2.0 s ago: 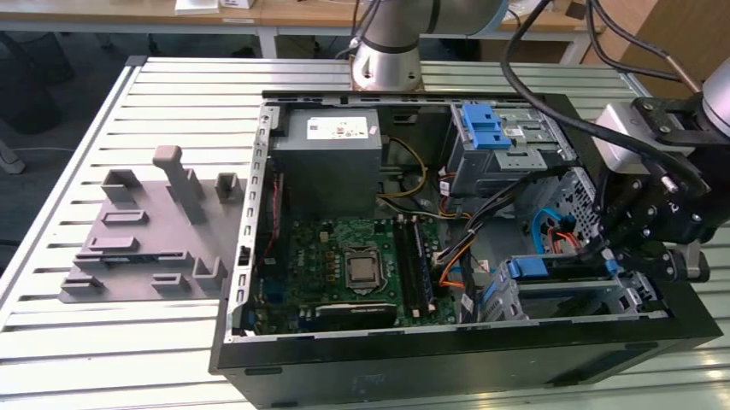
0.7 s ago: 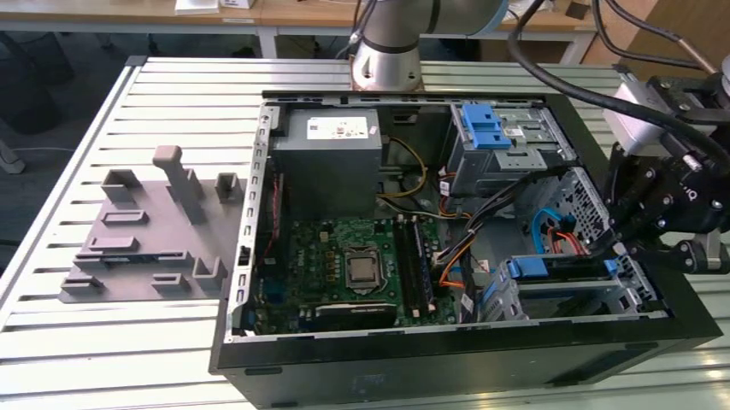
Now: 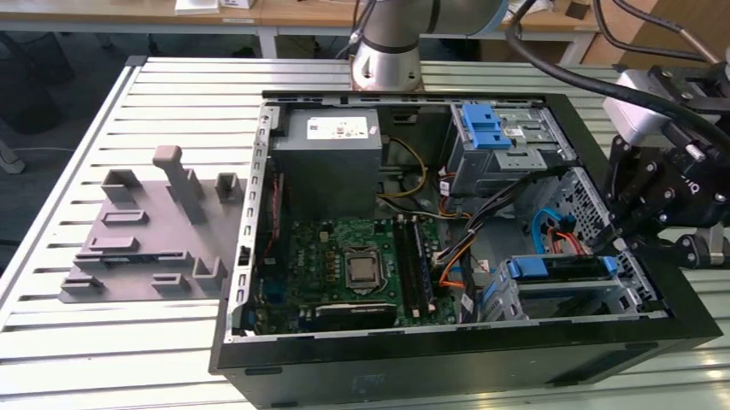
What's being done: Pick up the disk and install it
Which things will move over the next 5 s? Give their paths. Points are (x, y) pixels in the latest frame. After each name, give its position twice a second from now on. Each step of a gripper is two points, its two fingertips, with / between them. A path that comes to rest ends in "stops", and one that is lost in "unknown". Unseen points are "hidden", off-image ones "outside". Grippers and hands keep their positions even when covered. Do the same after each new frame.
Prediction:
gripper: (604, 249)/(605, 249) (598, 249)/(598, 250) (588, 248)/(588, 249) (584, 244)/(584, 245) (580, 238)/(580, 238) (577, 230)/(577, 230) (575, 223)/(576, 223) (575, 220)/(575, 221) (574, 217)/(576, 222) (571, 212)/(577, 225) (570, 211)/(576, 224)

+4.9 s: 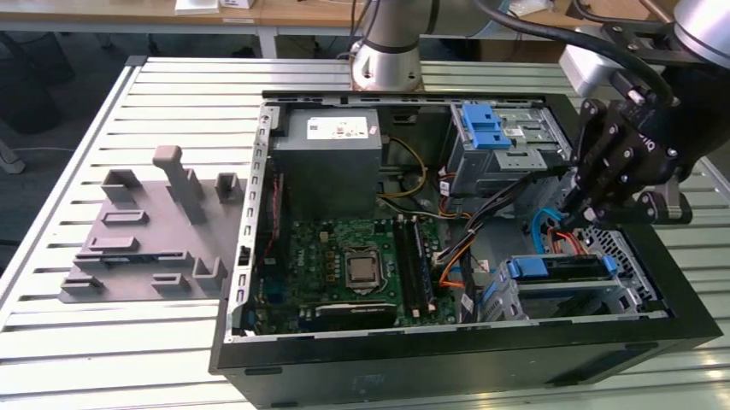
gripper: (570, 211)/(576, 224) (568, 210)/(573, 223) (563, 211)/(569, 223) (559, 214)/(564, 227) (557, 216)/(562, 228) (558, 221)/(560, 226) (561, 225)/(563, 230) (562, 230)/(564, 235) (562, 234)/(564, 239) (561, 239)/(564, 245) (562, 244)/(565, 250)

